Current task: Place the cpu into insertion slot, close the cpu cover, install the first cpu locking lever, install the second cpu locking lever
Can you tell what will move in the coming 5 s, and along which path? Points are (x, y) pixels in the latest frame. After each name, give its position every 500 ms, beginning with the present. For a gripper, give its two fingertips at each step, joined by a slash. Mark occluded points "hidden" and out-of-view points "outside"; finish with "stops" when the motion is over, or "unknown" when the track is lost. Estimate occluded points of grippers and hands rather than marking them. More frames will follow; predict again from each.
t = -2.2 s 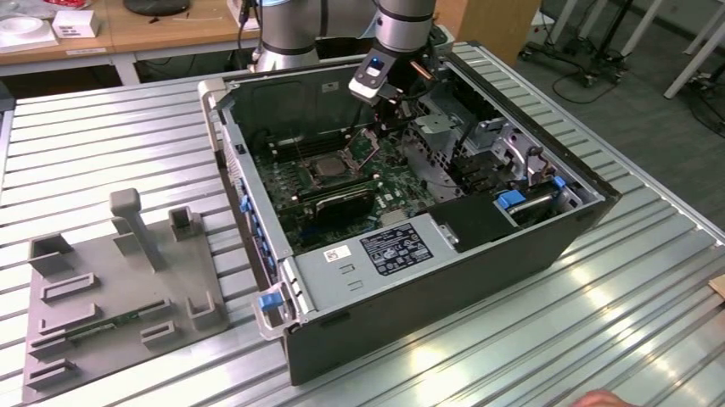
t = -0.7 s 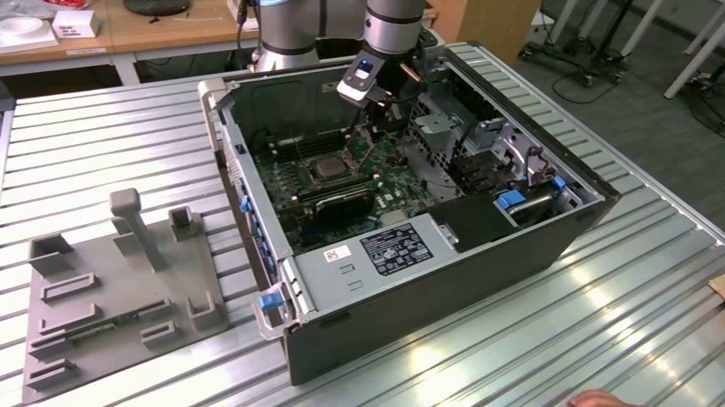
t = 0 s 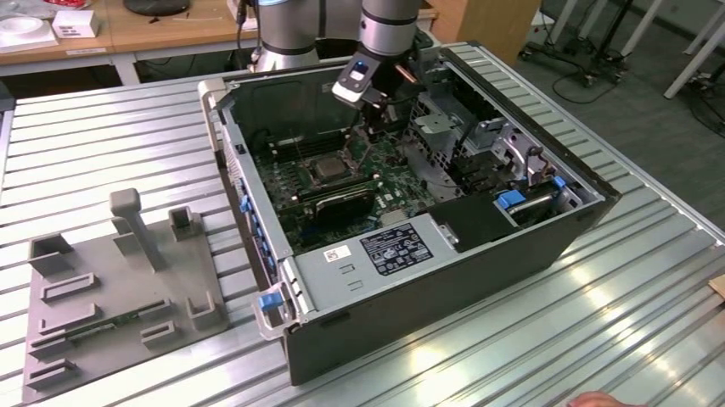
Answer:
metal CPU socket cover: (358, 146) (356, 146) (353, 146) (350, 147) (346, 149) (340, 155) (335, 161) (330, 167) stops
gripper: (371, 143)/(371, 142) (368, 144)/(368, 144) (365, 145)/(364, 145) (361, 147)/(361, 146) (358, 148)/(358, 148) stops

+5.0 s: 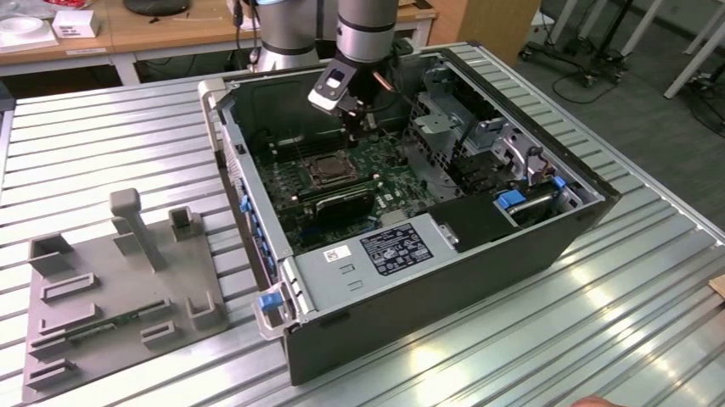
gripper: (353, 150)/(353, 149) (349, 151)/(348, 151) (344, 152)/(344, 152) (340, 153)/(340, 153) (337, 155)/(336, 155) stops

